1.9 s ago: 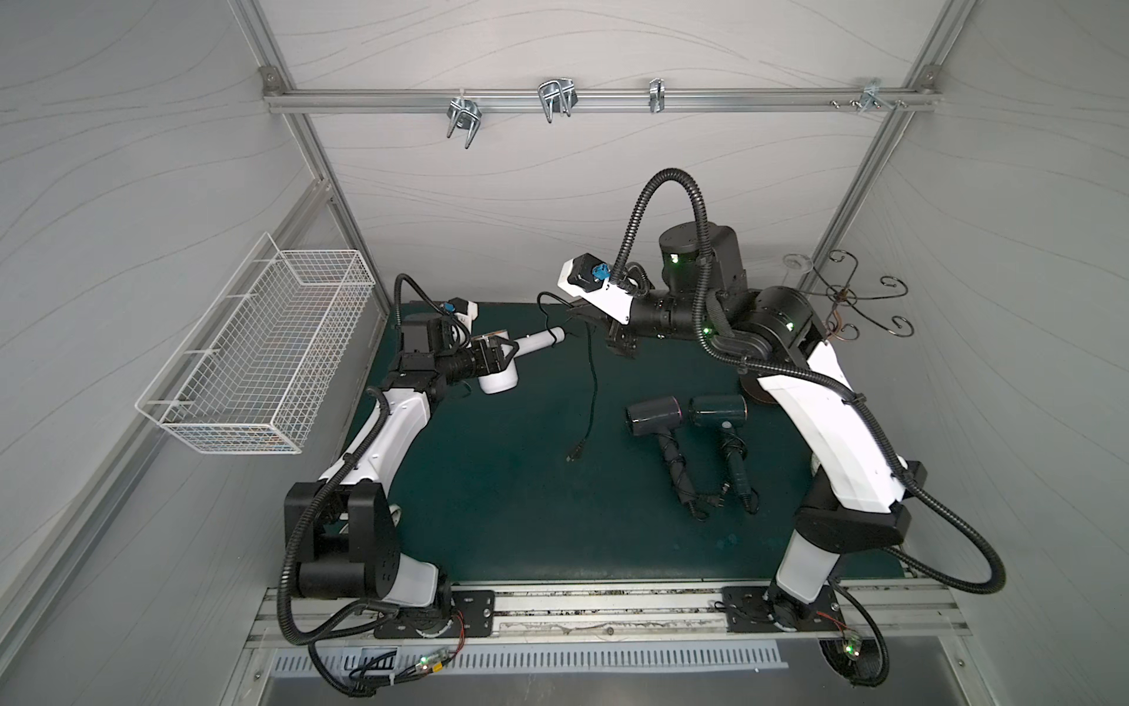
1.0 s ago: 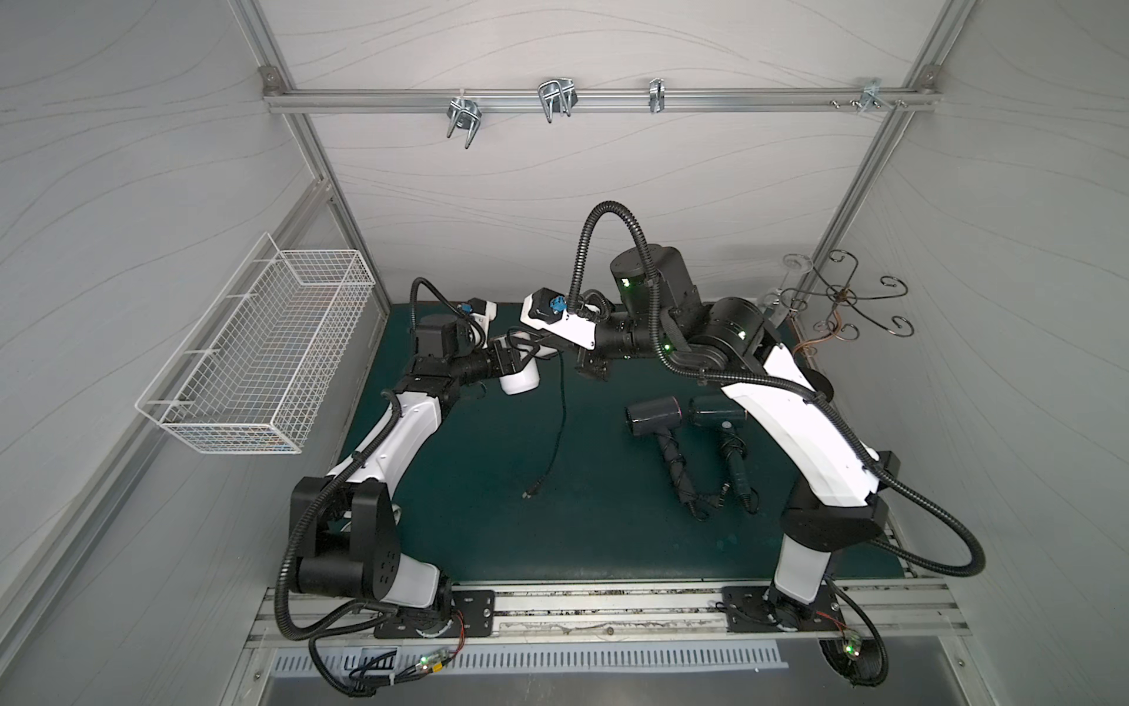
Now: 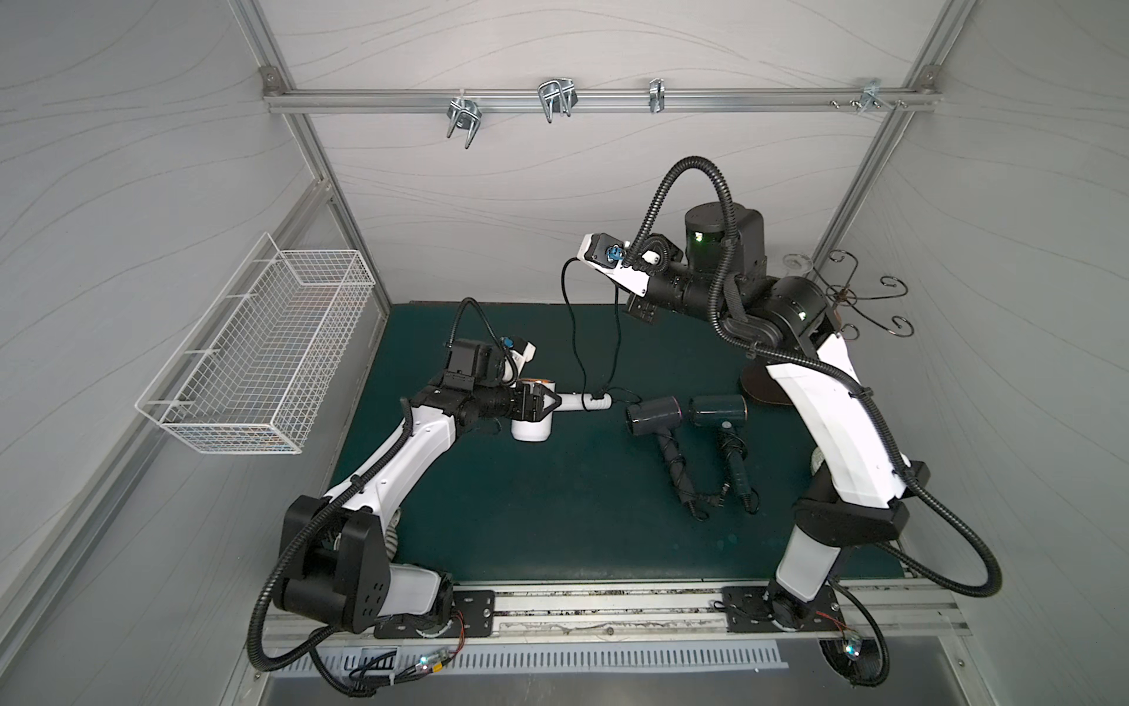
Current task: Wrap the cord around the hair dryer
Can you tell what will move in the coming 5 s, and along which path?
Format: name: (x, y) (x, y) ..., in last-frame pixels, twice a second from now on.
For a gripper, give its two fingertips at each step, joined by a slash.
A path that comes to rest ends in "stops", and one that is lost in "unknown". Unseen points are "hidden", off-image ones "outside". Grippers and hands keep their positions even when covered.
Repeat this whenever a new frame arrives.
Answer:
white hair dryer: (549, 408) (549, 418) (566, 417) (549, 377) (531, 338) (516, 312) (509, 334) (506, 351) (513, 357) (523, 368) (534, 383)
black power cord: (589, 328) (580, 323) (589, 344) (584, 337) (579, 330) (576, 326) (580, 332) (584, 343) (583, 355) (582, 350) (584, 330)
left gripper: (561, 401)/(550, 406) (563, 413)/(552, 418) (573, 411)/(564, 417) (554, 372)/(545, 379) (534, 332)/(525, 341) (518, 304)/(509, 315) (512, 325)/(503, 334) (509, 343)/(500, 350) (518, 349)/(509, 356) (530, 358)/(520, 365) (543, 375)/(533, 381)
right gripper: (584, 259)/(586, 265) (570, 233)/(571, 238) (587, 275)/(587, 281) (593, 309)/(594, 315) (599, 343)/(600, 349) (601, 364)/(603, 370) (589, 331)/(590, 338) (579, 303)/(580, 310) (578, 292)/(580, 299) (577, 281)/(579, 289) (578, 253)/(579, 259)

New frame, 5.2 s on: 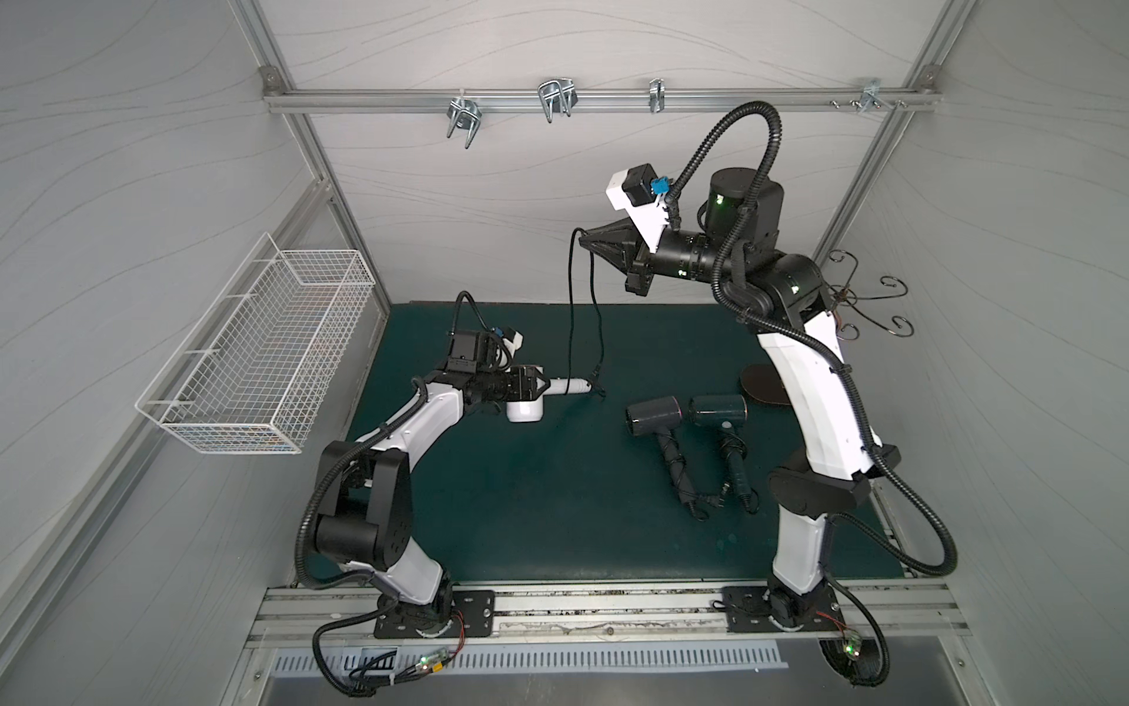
white hair dryer: (538, 390) (563, 407) (552, 364) (540, 328) (513, 315) (521, 352) (524, 363) (533, 386) (542, 405) (561, 363) (549, 321)
black power cord: (586, 318) (598, 338) (610, 348) (609, 334) (576, 329) (577, 349) (579, 345) (587, 347) (598, 339) (614, 336) (616, 325)
left gripper: (549, 383)/(540, 388) (572, 402)/(563, 407) (554, 360)/(547, 367) (534, 323)/(529, 332) (512, 307)/(506, 317) (526, 345)/(516, 352) (531, 355)/(522, 362) (542, 378)/(532, 384) (553, 398)/(543, 403) (569, 357)/(560, 365) (550, 313)/(544, 323)
right gripper: (579, 237)/(579, 242) (586, 249)/(586, 254) (586, 298)/(587, 304) (609, 321)/(610, 327) (587, 329)/(588, 334) (582, 298)/(582, 303) (582, 282)/(583, 288) (597, 263)/(599, 268) (603, 248)/(603, 253) (608, 260)/(609, 265) (605, 303)/(607, 308)

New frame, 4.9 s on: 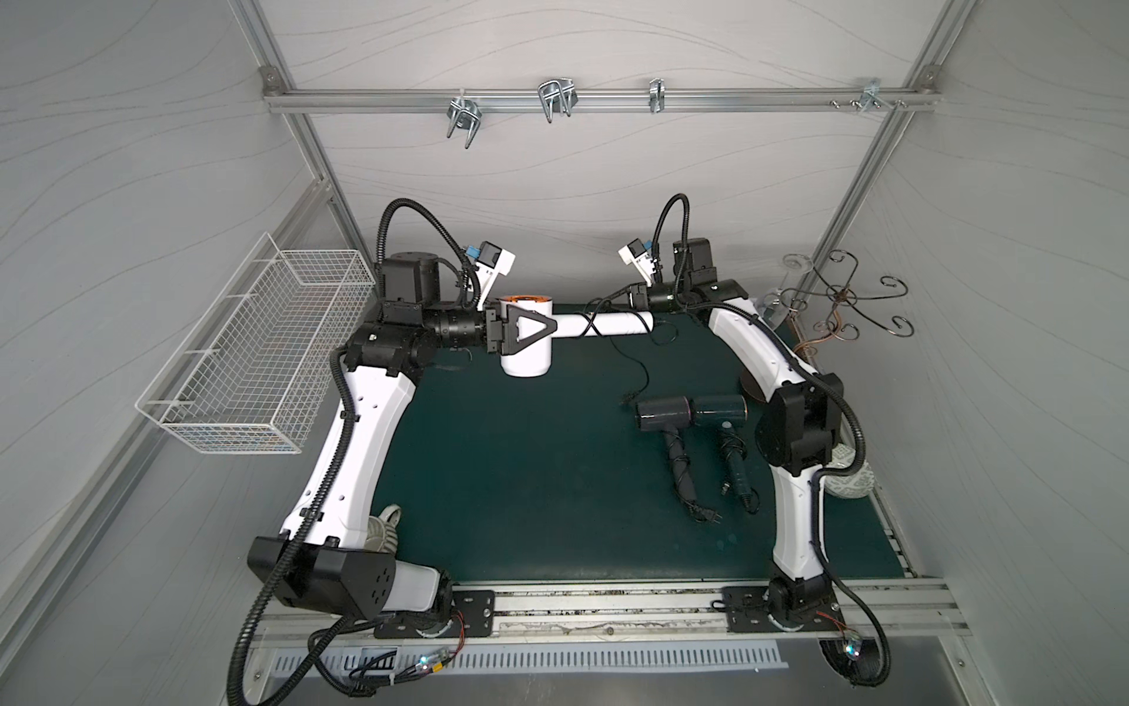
white hair dryer: (554, 332) (529, 275) (499, 293) (512, 345) (528, 366) (546, 343) (559, 319) (561, 290) (559, 258) stops
black power cord: (619, 332) (602, 298) (570, 323) (581, 335) (593, 344) (606, 347) (612, 342) (609, 315) (614, 266) (624, 259) (623, 261)
left gripper: (558, 325)/(550, 334) (522, 268)/(517, 281) (503, 282)/(494, 295) (524, 336)/(514, 345) (542, 359)/(532, 366) (557, 333)/(548, 343) (565, 308)/(557, 318) (561, 278)/(554, 289) (554, 249)/(547, 261) (549, 242)/(542, 254) (547, 243)/(540, 255)
right gripper: (607, 297)/(609, 302) (600, 328)/(600, 334) (582, 346)/(584, 349) (587, 314)/(588, 319) (590, 300)/(592, 305) (593, 312)/(595, 317) (591, 326)/(593, 331) (581, 345)/(582, 350) (569, 367)/(571, 371) (587, 362)/(593, 369) (598, 358)/(605, 369)

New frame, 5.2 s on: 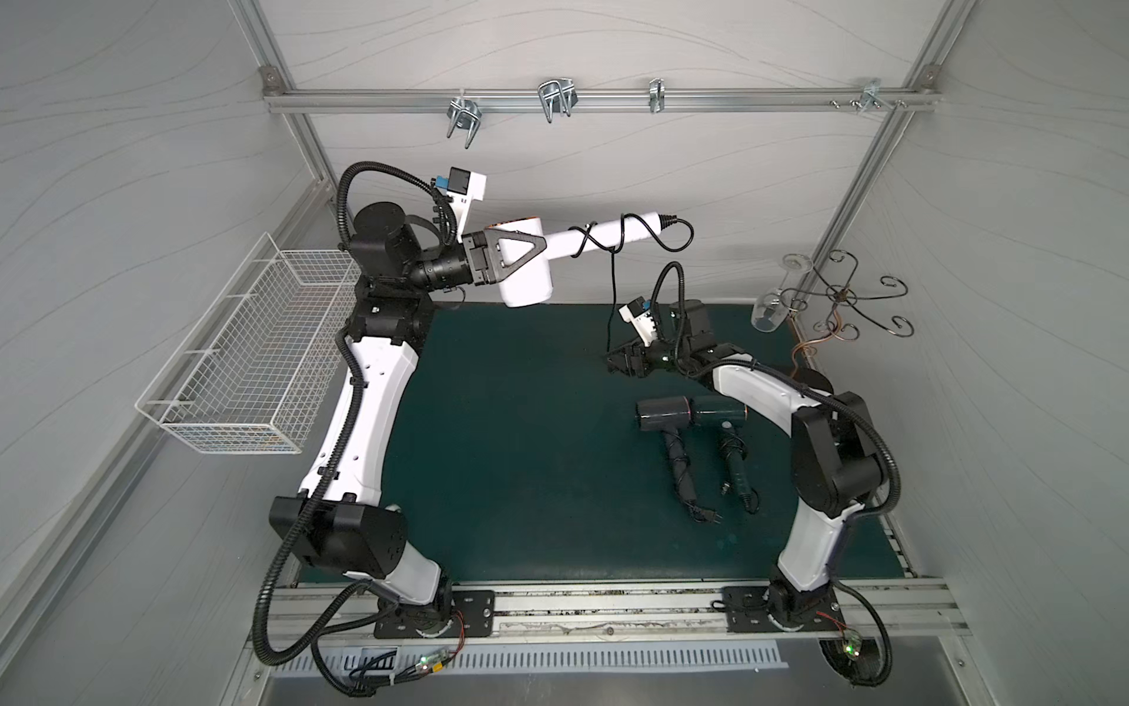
white hair dryer: (556, 252) (548, 247) (540, 241) (528, 268) (516, 302) (546, 378) (588, 398) (591, 342) (575, 310) (560, 293) (547, 294)
black power cord: (623, 261) (617, 257) (611, 253) (591, 278) (567, 310) (598, 353) (644, 376) (651, 337) (635, 316) (619, 305) (606, 308)
left gripper: (547, 244)/(540, 256) (538, 237)/(532, 250) (529, 231)/(524, 245) (524, 257)/(517, 269) (520, 291)/(511, 301) (555, 369)/(545, 375) (590, 388)/(581, 395) (586, 330)/(579, 340) (568, 299)/(562, 310) (551, 282)/(545, 295) (542, 282)/(534, 294)
right gripper: (602, 357)/(610, 369) (599, 357)/(606, 366) (597, 357)/(602, 364) (589, 366)/(594, 373) (580, 379)/(584, 384) (612, 322)/(616, 327) (621, 309)/(623, 314) (625, 333)/(627, 338) (618, 356)/(620, 361) (609, 374)/(611, 379) (604, 392)/(606, 397)

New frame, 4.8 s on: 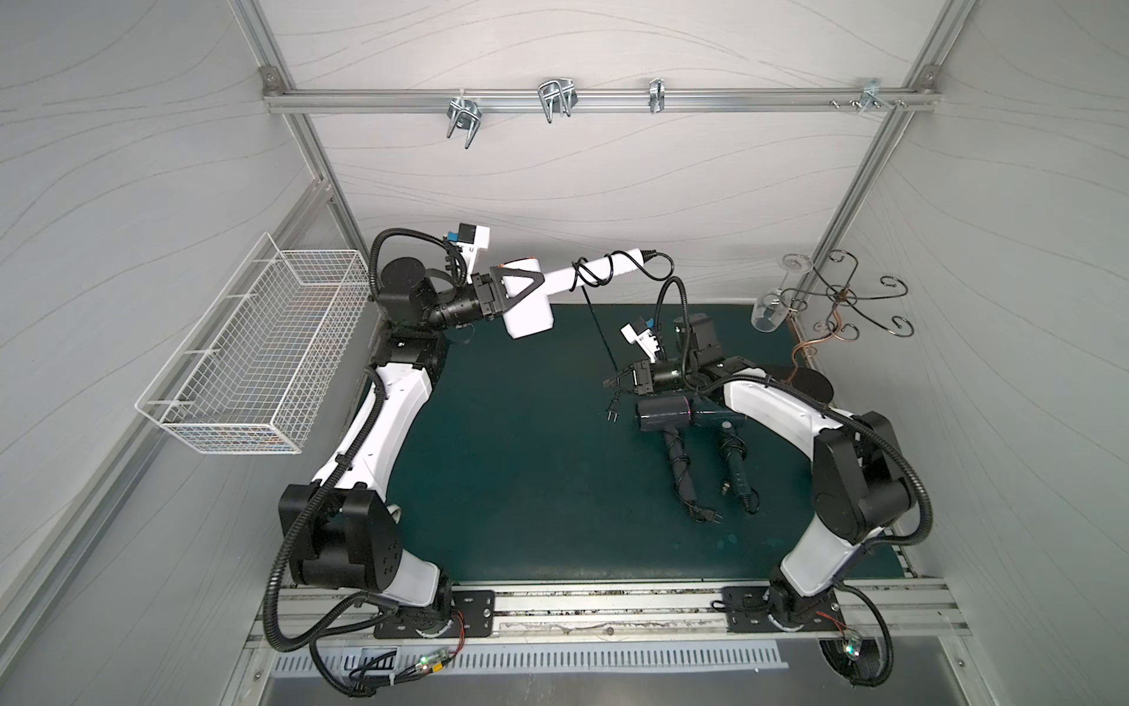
white hair dryer: (554, 288) (538, 302) (542, 341) (553, 408) (577, 417) (581, 391) (575, 360) (571, 345) (569, 344) (565, 344) (552, 355)
black power cord: (612, 300) (596, 319) (584, 360) (602, 397) (630, 400) (637, 382) (632, 359) (626, 348) (624, 348) (620, 349) (610, 358)
left gripper: (545, 277)/(538, 289) (536, 290)/(528, 301) (552, 332)/(542, 339) (568, 400)/(556, 405) (587, 409)/(577, 415) (586, 383)/(577, 390) (575, 350)/(567, 359) (568, 333)/(561, 344) (567, 332)/(560, 343) (565, 333)/(558, 344) (558, 344)/(549, 353)
right gripper: (605, 381)/(607, 387) (602, 408)/(605, 413) (596, 409)/(600, 415) (614, 368)/(618, 374) (599, 354)/(602, 359) (612, 351)/(614, 356) (616, 360)/(618, 365) (618, 369)/(620, 375) (619, 377)/(621, 382) (619, 386)/(621, 392) (617, 394)/(619, 399)

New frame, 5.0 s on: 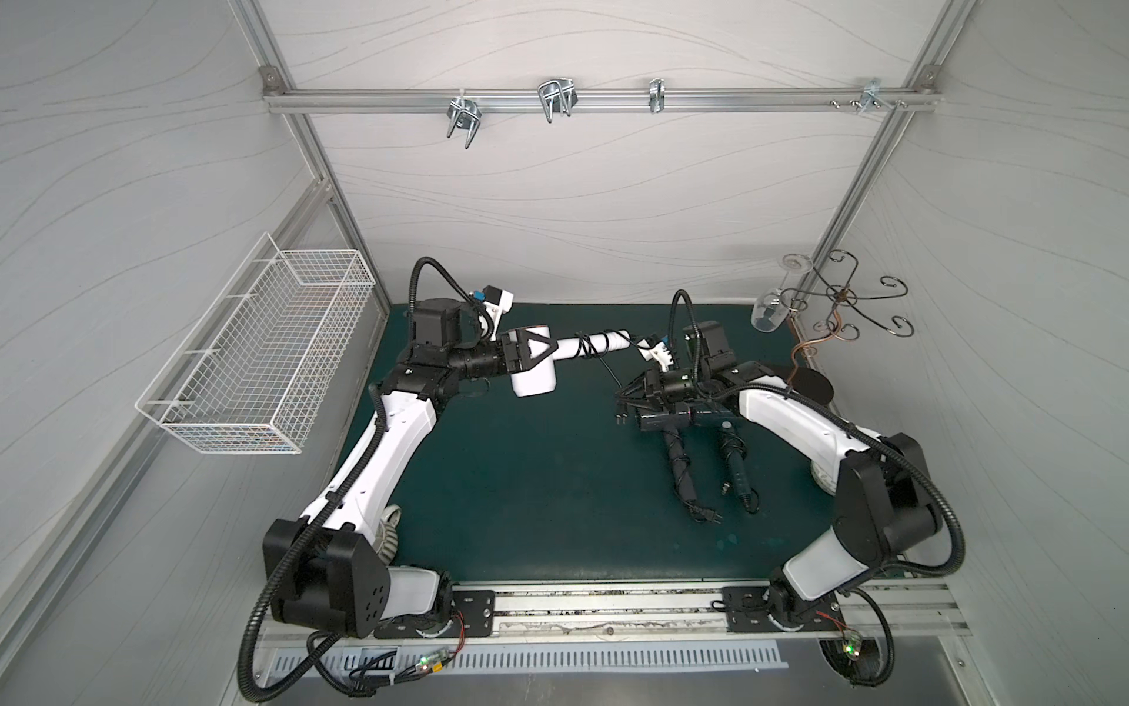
white hair dryer: (552, 355) (553, 372) (551, 387) (543, 402) (550, 429) (564, 445) (580, 458) (584, 469) (585, 482) stops
black power cord: (610, 358) (608, 372) (604, 384) (596, 395) (584, 406) (585, 419) (590, 423) (592, 425) (595, 431) stops
left gripper: (558, 344)/(549, 353) (564, 366)/(551, 371) (566, 385)/(547, 384) (563, 406)/(534, 392) (568, 434)/(540, 422) (575, 453)/(555, 444) (582, 474)/(576, 458) (584, 494)/(582, 472) (586, 515)/(585, 479) (581, 492)/(571, 460) (571, 439)/(547, 424)
right gripper: (617, 394)/(619, 399) (617, 384)/(620, 390) (614, 383)/(618, 388) (602, 395)/(605, 401) (584, 409)/(587, 413) (591, 418)/(595, 422) (603, 420)/(606, 424) (597, 414)/(600, 418) (590, 409)/(597, 415) (601, 391)/(613, 397) (624, 362)/(640, 367)

